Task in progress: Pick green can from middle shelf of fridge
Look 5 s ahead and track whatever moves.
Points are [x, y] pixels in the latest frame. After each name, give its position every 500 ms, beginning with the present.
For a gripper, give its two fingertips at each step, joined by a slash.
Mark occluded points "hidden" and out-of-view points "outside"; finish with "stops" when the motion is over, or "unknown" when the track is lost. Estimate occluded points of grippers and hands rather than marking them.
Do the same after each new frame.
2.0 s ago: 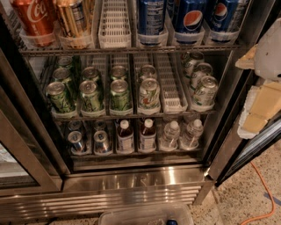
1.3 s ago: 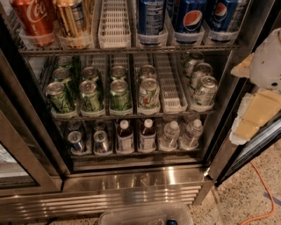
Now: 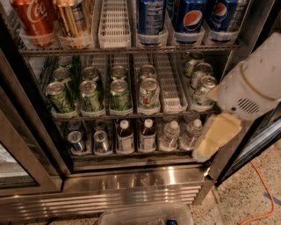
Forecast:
robot gripper: [196, 158]/[208, 95] [160, 166]/[185, 109] [129, 167]/[165, 112] [125, 170]/[162, 115] [105, 178]/[149, 128] [84, 182]/[134, 138] [67, 177]/[123, 141] [54, 171]/[112, 134] [44, 168]/[105, 130] [35, 167]/[100, 128] [25, 166]/[94, 125]

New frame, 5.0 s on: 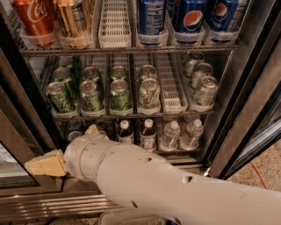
robot gripper: [25, 166]/[94, 125] [20, 167]/[92, 132] [6, 166]/[80, 137] [11, 156]/[80, 126] [15, 145]/[80, 115] [17, 139]/[80, 108] [16, 139]/[79, 109] [16, 139]/[78, 111] [20, 135]/[72, 113] [26, 132]/[68, 115] [32, 131]/[66, 117]

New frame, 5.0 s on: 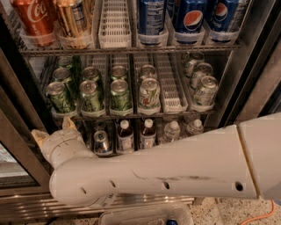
robot gripper: [32, 131]/[66, 117] [39, 124]/[66, 114] [45, 117]/[65, 111] [48, 112]/[69, 106] [50, 110]/[71, 103] [50, 109]/[72, 102] [51, 109]/[73, 102] [51, 106]/[74, 99] [51, 103]/[76, 97] stops

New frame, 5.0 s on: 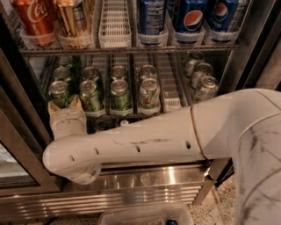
green soda can: [61, 96] [61, 96] [61, 95] [58, 92] [56, 89] [55, 86] [56, 83] [60, 84] [64, 87] [65, 83] [67, 81]
robot gripper: [51, 102]/[76, 95] [50, 101]/[76, 95] [49, 101]/[75, 94] [47, 98]/[74, 91] [44, 95]/[72, 87] [43, 92]/[71, 84] [43, 90]/[72, 81] [49, 93]/[77, 83] [51, 96]/[81, 85] [50, 93]/[82, 83] [50, 90]/[84, 81]

